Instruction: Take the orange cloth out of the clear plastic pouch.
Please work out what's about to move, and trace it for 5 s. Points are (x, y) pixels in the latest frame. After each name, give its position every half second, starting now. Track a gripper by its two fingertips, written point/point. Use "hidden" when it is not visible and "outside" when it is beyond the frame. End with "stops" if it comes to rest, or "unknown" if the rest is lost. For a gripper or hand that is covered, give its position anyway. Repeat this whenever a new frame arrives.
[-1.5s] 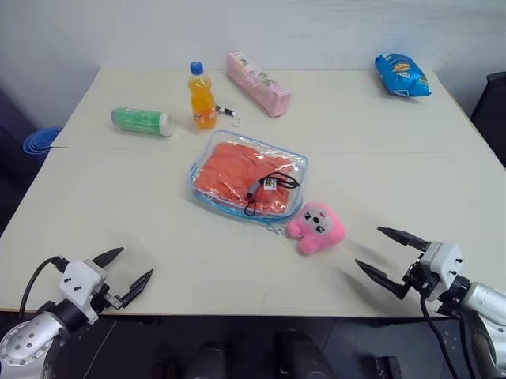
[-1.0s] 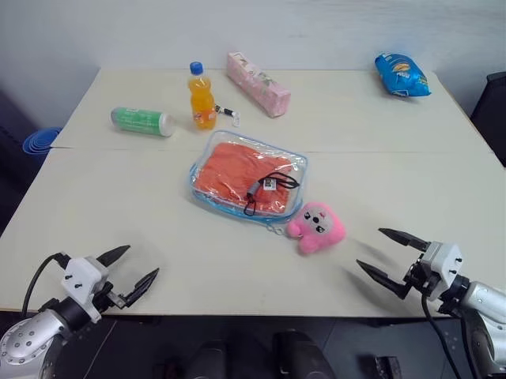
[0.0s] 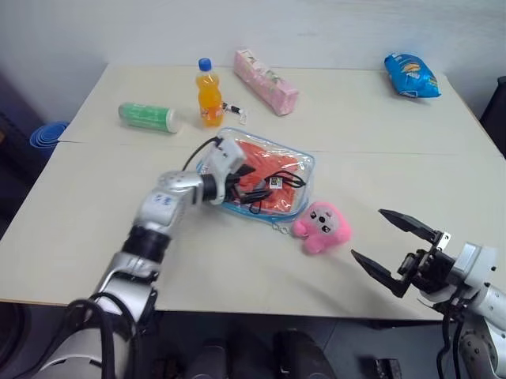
black looped cable with tag: (276, 188) (241, 149) (206, 111) (55, 215) (62, 239) stops
clear plastic pouch with blue trim: (253, 175) (253, 175) (253, 175) (253, 175) (253, 175) (253, 175) (256, 174) (255, 174) (253, 175) (259, 189) (289, 222)
orange cloth: (247, 175) (247, 175) (247, 175) (247, 175) (247, 175) (247, 175) (251, 174) (251, 174) (249, 175) (254, 189) (284, 221)
pink plush keychain: (320, 227) (320, 227) (320, 227) (320, 227) (320, 227) (320, 227) (320, 227) (320, 227) (320, 227) (334, 239) (370, 268)
left gripper: (255, 169)/(272, 192) (230, 142)/(237, 156) (204, 115)/(202, 120) (61, 213)/(64, 216) (75, 192)/(99, 209) (195, 163)/(203, 197) (223, 186)/(224, 198) (210, 186)/(210, 205) (209, 184)/(211, 205) (224, 214)/(224, 222) (255, 253)/(256, 259)
right gripper: (378, 210)/(351, 250) (387, 208)/(357, 246) (397, 206)/(364, 241) (348, 201)/(327, 243) (363, 217)/(349, 257) (375, 243)/(357, 283) (385, 223)/(358, 264) (392, 221)/(364, 261) (386, 226)/(359, 265) (394, 235)/(366, 274) (415, 246)/(386, 284)

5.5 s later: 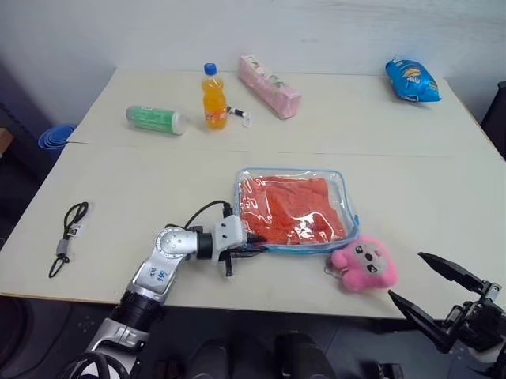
pink plush keychain: (365, 264) (364, 265) (350, 271) (327, 276) (316, 270) (305, 264) (300, 262) (300, 262) (300, 262) (329, 272) (336, 272)
left gripper: (266, 239)/(267, 249) (240, 226)/(241, 251) (239, 233)/(242, 266) (234, 238)/(239, 276) (223, 236)/(224, 276) (212, 234)/(210, 276) (222, 239)/(219, 283) (227, 239)/(224, 283) (253, 237)/(252, 282) (311, 237)/(310, 273) (312, 265)/(310, 269)
right gripper: (418, 253)/(388, 291) (394, 256)/(370, 279) (370, 267)/(355, 279) (347, 271)/(336, 279) (376, 259)/(362, 279) (405, 246)/(388, 279) (368, 209)/(363, 248) (344, 214)/(347, 234) (343, 222)/(348, 226) (338, 234)/(343, 238) (339, 233)/(344, 238)

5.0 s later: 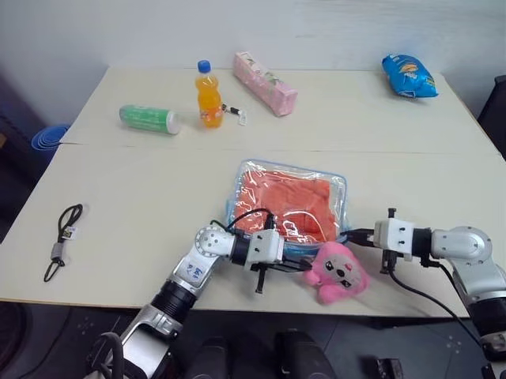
clear plastic pouch with blue trim: (289, 208) (289, 208) (289, 208) (290, 206) (291, 204) (293, 202) (293, 205) (296, 208) (300, 209) (300, 205) (300, 202)
pink plush keychain: (336, 272) (338, 272) (338, 273) (305, 267) (246, 251) (187, 235) (186, 232) (191, 232) (195, 232) (200, 233) (205, 233)
left gripper: (312, 265)/(310, 269) (309, 240)/(307, 265) (327, 242)/(326, 276) (296, 244)/(296, 274) (239, 238)/(238, 255) (181, 231)/(180, 236) (205, 227)/(200, 242) (244, 222)/(235, 251) (265, 220)/(259, 248) (265, 216)/(264, 235) (266, 212)/(268, 222)
right gripper: (339, 233)/(344, 238) (340, 234)/(345, 238) (341, 233)/(345, 238) (343, 230)/(347, 235) (346, 226)/(350, 230) (349, 222)/(353, 226) (357, 235)/(354, 252) (367, 252)/(356, 285) (365, 260)/(349, 301) (340, 240)/(322, 277) (314, 221)/(295, 252)

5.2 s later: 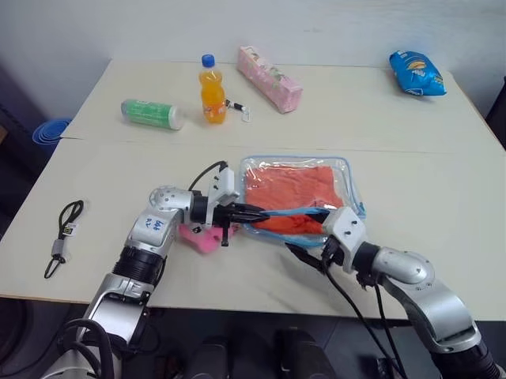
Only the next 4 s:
clear plastic pouch with blue trim: (300, 201) (297, 200) (296, 200) (296, 200) (302, 194) (292, 194) (282, 199) (280, 205) (277, 210)
orange cloth: (292, 199) (289, 198) (287, 197) (288, 196) (303, 226) (374, 233) (418, 226) (424, 228) (428, 231)
pink plush keychain: (206, 234) (206, 234) (206, 234) (206, 234) (211, 231) (207, 231) (201, 231) (198, 228) (192, 226)
left gripper: (266, 210)/(270, 216) (267, 211)/(271, 218) (269, 212)/(273, 219) (271, 212)/(275, 219) (272, 201)/(276, 206) (263, 200)/(266, 204) (250, 208)/(252, 218) (240, 215)/(241, 235) (214, 218)/(215, 252)
right gripper: (304, 213)/(285, 242) (296, 218)/(283, 235) (286, 219)/(279, 229) (281, 220)/(280, 225) (306, 238)/(297, 247) (390, 223)/(383, 230) (441, 211)/(436, 225) (446, 223)/(438, 253) (444, 229)/(433, 272)

